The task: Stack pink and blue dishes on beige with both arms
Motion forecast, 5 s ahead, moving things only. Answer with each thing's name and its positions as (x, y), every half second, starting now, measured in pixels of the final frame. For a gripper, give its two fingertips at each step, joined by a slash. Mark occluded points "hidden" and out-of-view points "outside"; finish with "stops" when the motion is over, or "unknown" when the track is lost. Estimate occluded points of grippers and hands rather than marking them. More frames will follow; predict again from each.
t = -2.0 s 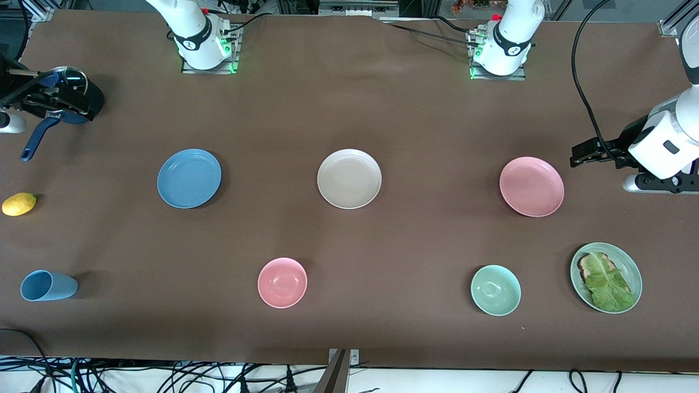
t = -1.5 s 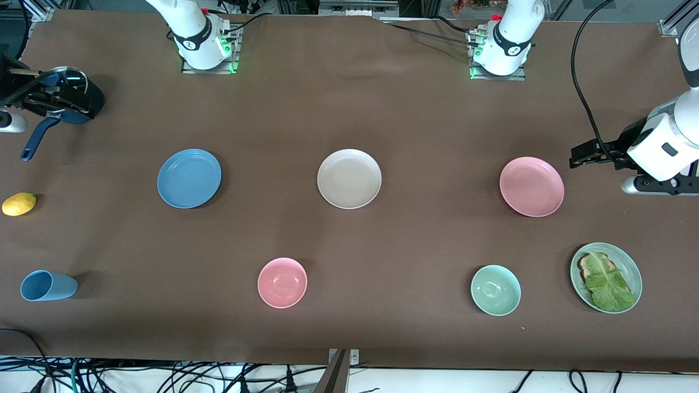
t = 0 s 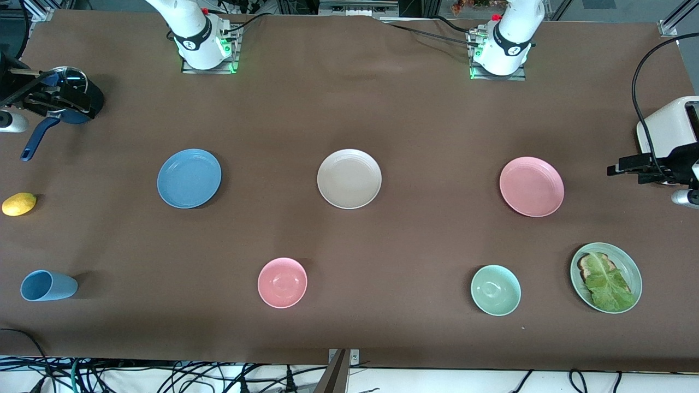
robot's left gripper: (609, 171)/(638, 178) (600, 179)/(626, 187) (581, 189)/(603, 197) (572, 196)/(591, 203) (562, 200)/(580, 208) (563, 202)/(581, 210) (557, 203)/(575, 210) (557, 188)/(577, 194) (555, 182)/(576, 188) stops

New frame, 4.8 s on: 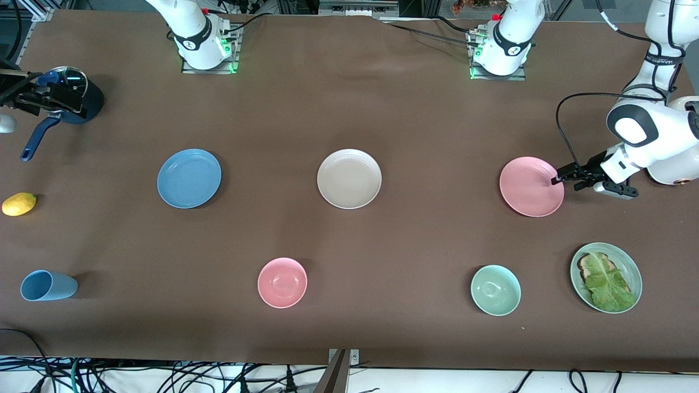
pink plate: (532, 187) (532, 187) (532, 187) (532, 188) (532, 189) (529, 190) (519, 191) (501, 192) (464, 190) (426, 189) (390, 184)
robot's left gripper: (554, 182)/(575, 188) (555, 186)/(574, 191) (551, 190)/(571, 195) (555, 194)/(563, 196) (559, 195)/(560, 196) (563, 196)/(564, 196) (562, 194)/(564, 195) (534, 196)/(535, 196) (498, 193)/(499, 193) (458, 189)/(460, 188) (419, 177)/(421, 177)

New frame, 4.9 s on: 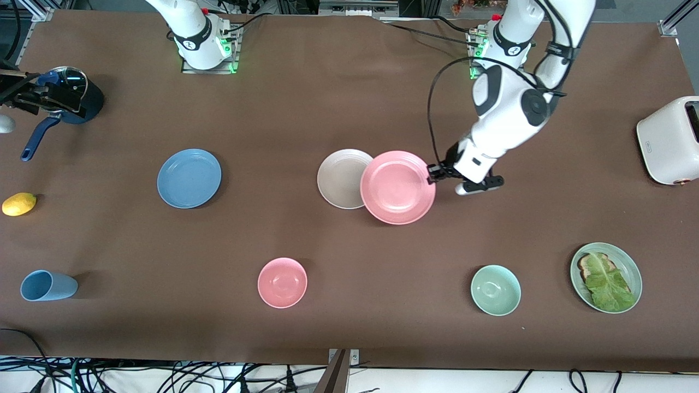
pink plate: (398, 188) (373, 177) (360, 172) (352, 172) (352, 175) stops
robot's left gripper: (430, 182)/(432, 181) (401, 169)/(403, 168) (385, 162)/(387, 162) (379, 163)/(380, 162) (379, 164)/(381, 164) (373, 166)/(386, 162) (371, 169)/(393, 162) (382, 169)/(406, 160) (436, 171)/(468, 165) (490, 173)/(525, 171) (558, 170)/(596, 169)
robot's right gripper: (40, 112)/(83, 115) (40, 112)/(83, 115) (40, 112)/(83, 115) (40, 112)/(83, 115) (40, 112)/(83, 115) (40, 112)/(83, 115) (40, 111)/(83, 114) (49, 118)/(90, 121) (94, 149)/(124, 152) (127, 168)/(149, 170) (149, 182)/(164, 184)

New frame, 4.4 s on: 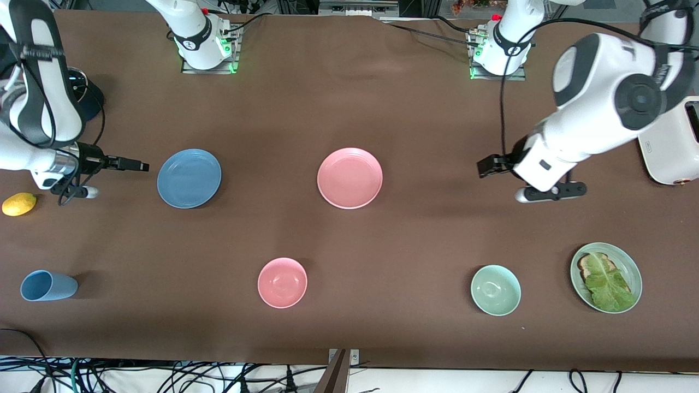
blue plate: (189, 178) (189, 178) (189, 178) (190, 186) (216, 187) (289, 180) (322, 174) (339, 169) (348, 170) (349, 174) (349, 176)
robot's left gripper: (483, 173)/(517, 170) (553, 171)/(591, 170) (600, 168)/(638, 164) (607, 156)/(649, 155) (600, 148)/(645, 149) (589, 137)/(635, 140) (589, 137)/(634, 139) (586, 137)/(630, 140) stops
robot's right gripper: (124, 166)/(147, 168) (147, 181)/(163, 183) (160, 184)/(165, 185) (162, 188)/(163, 188) (180, 186)/(181, 186) (255, 184)/(256, 184) (302, 169)/(304, 169) (310, 172)/(312, 171) (318, 172)/(320, 172) (312, 179)/(330, 174) (246, 192)/(277, 181)

